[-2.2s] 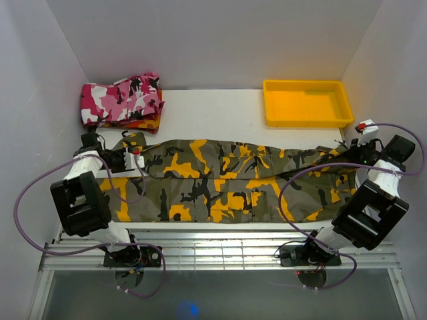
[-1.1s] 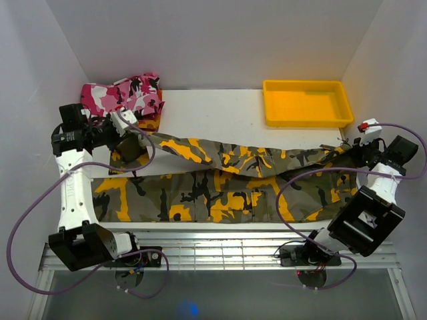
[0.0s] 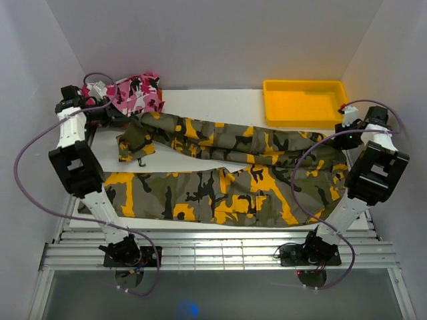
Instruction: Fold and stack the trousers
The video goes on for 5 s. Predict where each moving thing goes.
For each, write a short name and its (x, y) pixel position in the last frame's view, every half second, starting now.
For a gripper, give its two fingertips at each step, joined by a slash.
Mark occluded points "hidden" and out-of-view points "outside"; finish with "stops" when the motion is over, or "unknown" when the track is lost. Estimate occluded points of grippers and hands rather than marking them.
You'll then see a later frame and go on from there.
robot's left gripper: (129, 120)/(130, 120) (112, 131)/(123, 130) (123, 161)/(133, 165) (127, 162)/(131, 166) (123, 150)/(130, 160) (131, 158)/(131, 158) (133, 140)/(133, 140) (113, 105)/(113, 105) (93, 129)/(93, 129) (89, 130)/(100, 129) (125, 142)/(133, 142)
robot's right gripper: (335, 147)/(340, 146) (330, 145)/(347, 142) (314, 178)/(325, 172) (315, 184)/(327, 178) (315, 182)/(328, 176) (315, 182)/(327, 175) (314, 181)/(327, 175) (314, 181)/(327, 175) (316, 178)/(328, 172) (316, 159)/(325, 155) (312, 160)/(318, 158)

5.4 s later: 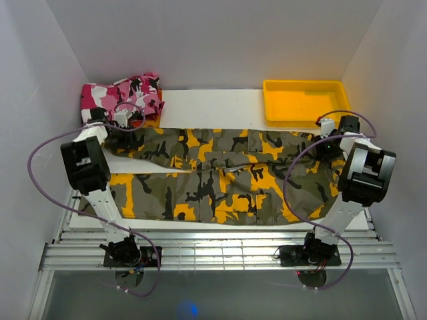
robot's left gripper: (131, 149)/(138, 149) (128, 145)/(138, 144) (94, 143)/(107, 139) (107, 152)/(116, 151) (106, 145)/(107, 144) (98, 161)/(108, 159) (117, 202)/(125, 200) (104, 192)/(110, 188) (95, 181)/(102, 179) (86, 136)/(93, 136) (102, 128)/(110, 128)
robot's right gripper: (319, 160)/(325, 158) (336, 165)/(343, 164) (329, 167)/(337, 165) (327, 168)/(335, 167) (328, 167)/(335, 166) (329, 161)/(344, 157) (328, 192)/(336, 187) (322, 204)/(329, 200) (314, 206)/(321, 201) (333, 135)/(340, 131) (333, 141)/(340, 137)

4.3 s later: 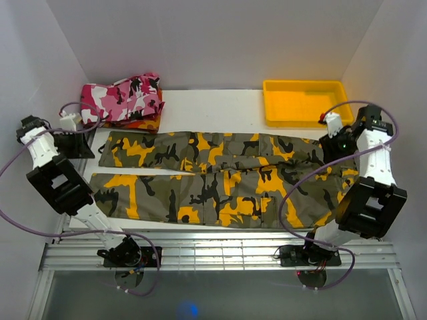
robot's left gripper: (88, 156)/(95, 156) (102, 128)/(109, 128) (105, 134)/(112, 134) (105, 134)/(113, 134) (104, 132)/(112, 132) (111, 127)/(117, 128) (111, 130)/(119, 131) (110, 130)/(118, 131) (110, 131)/(116, 131) (113, 132)/(113, 132) (89, 130)/(89, 130)
robot's right gripper: (324, 162)/(333, 156) (331, 137)/(339, 134) (341, 146)/(348, 142) (338, 153)/(347, 147) (341, 151)/(341, 151) (340, 150)/(340, 149) (338, 149)/(338, 149) (337, 150)/(337, 150) (337, 150)/(337, 150) (338, 145)/(338, 145) (346, 144)/(346, 144)

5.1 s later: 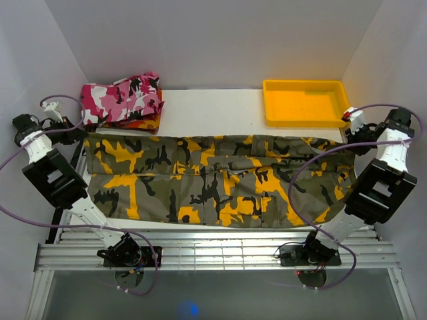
olive and orange camouflage trousers: (223, 181) (223, 186) (224, 192) (225, 195) (225, 195) (225, 195) (225, 195) (224, 181) (223, 161) (222, 157) (222, 157)
robot's left gripper: (87, 133)/(87, 133) (81, 148)/(81, 148) (69, 163)/(69, 163) (76, 188)/(76, 188) (63, 193)/(77, 196) (101, 183)/(113, 188) (106, 193)/(116, 192) (110, 171)/(119, 167) (103, 152)/(113, 149) (98, 147)/(107, 153) (106, 161)/(113, 167)
robot's right gripper: (348, 148)/(348, 147) (362, 157)/(362, 157) (369, 170)/(369, 170) (360, 204)/(360, 204) (358, 214)/(372, 202) (333, 204)/(344, 192) (329, 209)/(339, 202) (326, 189)/(338, 186) (312, 161)/(324, 157) (334, 153)/(343, 142) (312, 167)/(315, 155)

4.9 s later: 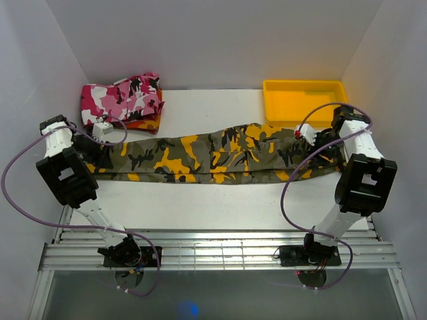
robot's left gripper: (106, 161)/(113, 167) (106, 160)/(113, 166) (111, 168)/(115, 176) (114, 176)/(115, 181) (113, 172)/(114, 175) (112, 169)/(113, 175) (114, 170)/(115, 174) (115, 173)/(115, 175) (113, 166)/(113, 166) (111, 166)/(111, 166) (109, 166)/(109, 166)
robot's right gripper: (315, 166)/(318, 153) (308, 175)/(310, 165) (312, 161)/(312, 161) (316, 156)/(316, 156) (316, 157)/(316, 157) (316, 156)/(316, 156) (316, 157)/(316, 157) (316, 158)/(316, 158) (320, 156)/(320, 156) (320, 165)/(320, 165) (321, 169)/(321, 169)

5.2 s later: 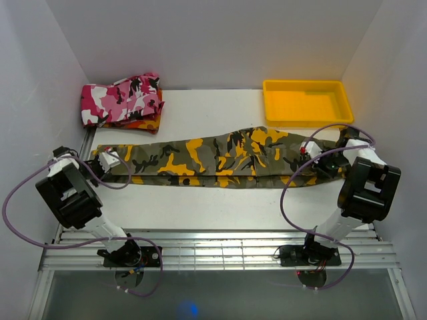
robot's left gripper: (111, 176)/(111, 176) (105, 179)/(108, 183) (151, 148)/(155, 158) (163, 157)/(168, 160) (163, 154)/(169, 157) (163, 155)/(169, 159) (155, 156)/(161, 159) (130, 160)/(138, 160) (85, 175)/(94, 171) (91, 175)/(94, 174) (97, 174)/(97, 174)
robot's right gripper: (320, 177)/(320, 176) (322, 186)/(323, 181) (288, 167)/(290, 159) (265, 181)/(266, 173) (265, 183)/(266, 173) (266, 178)/(266, 178) (269, 171)/(269, 171) (271, 193)/(271, 187) (283, 182)/(290, 169) (305, 166)/(316, 160) (304, 152)/(316, 148)

